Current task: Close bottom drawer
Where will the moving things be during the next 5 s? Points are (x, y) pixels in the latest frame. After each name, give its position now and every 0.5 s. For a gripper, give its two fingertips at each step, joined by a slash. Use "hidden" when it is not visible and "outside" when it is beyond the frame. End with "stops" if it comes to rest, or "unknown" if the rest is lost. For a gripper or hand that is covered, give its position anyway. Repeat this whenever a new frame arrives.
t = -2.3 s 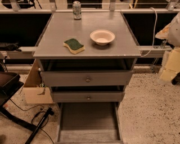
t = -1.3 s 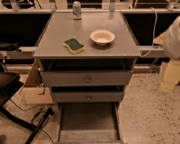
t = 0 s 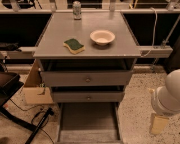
robot gripper: (149, 90)/(153, 133) (142, 98)/(147, 136) (133, 121)/(136, 143) (131, 124)/(134, 143) (129, 127)/(131, 143) (127, 131)/(129, 143) (127, 143)/(128, 143) outside outside outside outside

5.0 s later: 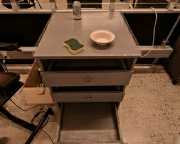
gray wooden drawer: (89, 124) (89, 124) (89, 124) (89, 124) (89, 122) (89, 119) (89, 116) (89, 113) (89, 112) (89, 110) (89, 107)
robot gripper: outside outside outside outside outside (101, 141)/(101, 143) (100, 137)/(100, 139) (100, 133)/(99, 136) (99, 132)/(99, 134) (99, 128)/(99, 131) (99, 125)/(99, 127)

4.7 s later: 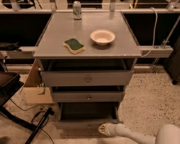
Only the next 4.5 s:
gray wooden drawer: (89, 109) (89, 107) (89, 105) (89, 104) (89, 103) (89, 100) (89, 97) stops
robot gripper: (99, 127)/(99, 130) (99, 123)/(99, 126) (99, 121)/(99, 124) (99, 118)/(99, 122) (99, 116)/(98, 120) (100, 113)/(98, 127) (102, 108)/(99, 130) (101, 112)/(99, 125) (103, 116)/(103, 119) (107, 109)/(107, 112)

